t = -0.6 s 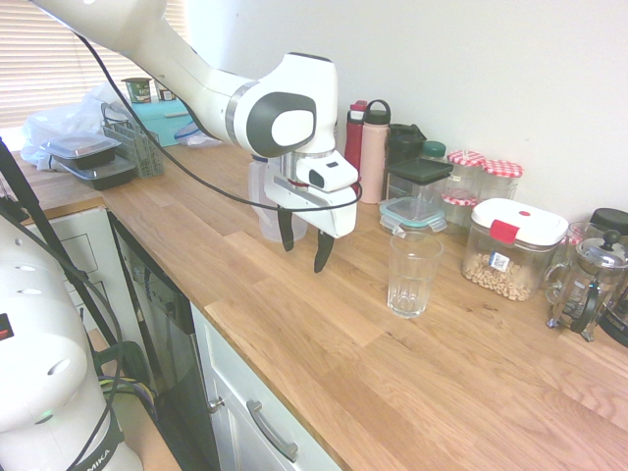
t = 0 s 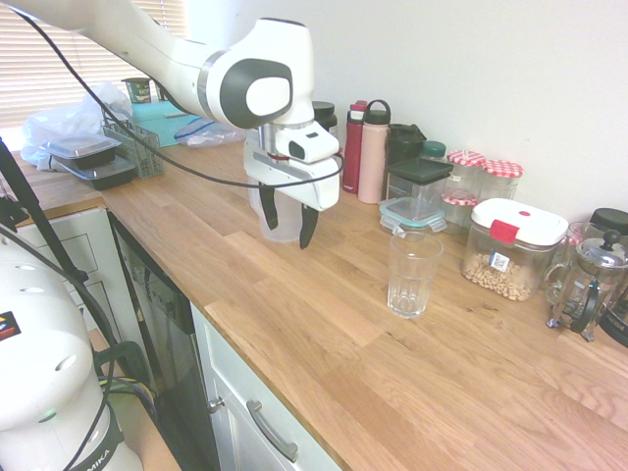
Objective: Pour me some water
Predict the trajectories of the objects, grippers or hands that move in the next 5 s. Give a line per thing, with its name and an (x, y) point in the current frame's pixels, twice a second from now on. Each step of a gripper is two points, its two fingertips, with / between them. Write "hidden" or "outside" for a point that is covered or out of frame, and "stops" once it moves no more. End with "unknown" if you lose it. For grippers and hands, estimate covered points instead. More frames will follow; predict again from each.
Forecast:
clear plastic pitcher with blue lid: (282, 187) (282, 187) (282, 187) (282, 187) (282, 187) (279, 185) (270, 180) (294, 231) (380, 287) (450, 295) (450, 286)
gripper: (301, 237)/(272, 220) (267, 200)/(236, 190) (269, 197)/(240, 187) (276, 189)/(252, 181) (269, 187)/(258, 184) (265, 186)/(262, 185) (248, 173)/(245, 172) (258, 217)/(253, 216) (369, 286)/(361, 284) (448, 255)/(440, 255) (450, 215)/(442, 216)

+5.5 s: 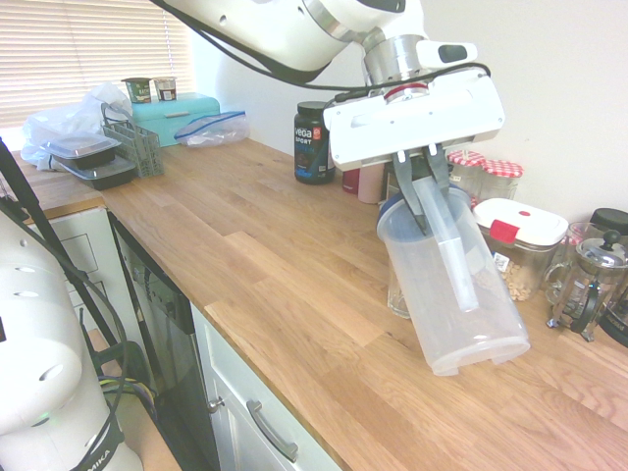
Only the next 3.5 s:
clear plastic pitcher with blue lid: (450, 278) (456, 283) (422, 268) (333, 235) (279, 190) (270, 182) (269, 184) (271, 189)
gripper: (437, 219)/(430, 221) (442, 226)/(434, 227) (431, 218)/(423, 219) (309, 220)/(302, 219) (251, 166)/(247, 165) (250, 175)/(247, 174) (251, 181)/(248, 179) (258, 187)/(250, 184)

